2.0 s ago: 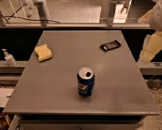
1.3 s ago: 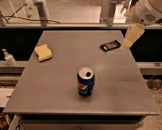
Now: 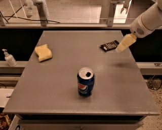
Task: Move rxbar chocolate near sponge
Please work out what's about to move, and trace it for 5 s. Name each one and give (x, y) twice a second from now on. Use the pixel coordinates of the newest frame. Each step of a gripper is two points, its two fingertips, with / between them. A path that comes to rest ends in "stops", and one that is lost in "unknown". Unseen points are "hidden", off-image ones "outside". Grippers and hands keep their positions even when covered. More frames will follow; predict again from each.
black rxbar chocolate bar: (111, 46) (111, 46) (111, 46) (111, 46) (111, 46) (111, 46) (111, 46) (111, 46) (111, 46) (108, 46) (105, 46)
robot gripper: (117, 51)/(128, 27) (116, 51)/(127, 27) (115, 50)/(128, 27) (114, 50)/(125, 30) (112, 50)/(123, 31) (112, 50)/(123, 32) (111, 51)/(121, 34) (110, 52)/(119, 37) (109, 52)/(116, 40) (109, 50)/(114, 42) (110, 48)/(112, 43)

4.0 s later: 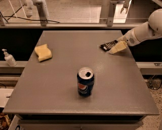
black rxbar chocolate bar: (111, 46) (108, 46) (105, 46) (102, 45) (101, 45) (101, 44) (99, 42) (96, 42) (92, 43) (85, 45) (77, 47)
robot gripper: (109, 52)/(116, 40) (109, 50)/(114, 42) (110, 48)/(112, 43) (110, 47)/(111, 44) (110, 47)/(111, 45) (110, 43)/(111, 41) (108, 38)/(108, 36) (105, 36)/(105, 35) (100, 37)/(101, 36) (93, 40)/(94, 39) (85, 45)/(86, 43)

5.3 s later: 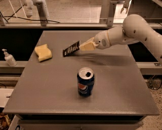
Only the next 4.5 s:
black rxbar chocolate bar: (71, 49) (66, 51) (62, 52) (59, 54) (56, 56) (54, 56) (54, 56) (54, 53) (53, 51) (53, 51)
yellow sponge: (44, 53) (44, 53) (44, 53) (42, 53) (40, 53) (38, 54) (38, 54) (36, 53) stops
robot gripper: (79, 48)/(80, 46) (72, 52)/(73, 50) (65, 55)/(66, 53) (62, 58)/(63, 56) (59, 61)/(60, 58) (57, 62)/(58, 59) (57, 61)/(58, 59) (58, 64)/(61, 54) (62, 65)/(67, 48) (69, 57)/(74, 40)

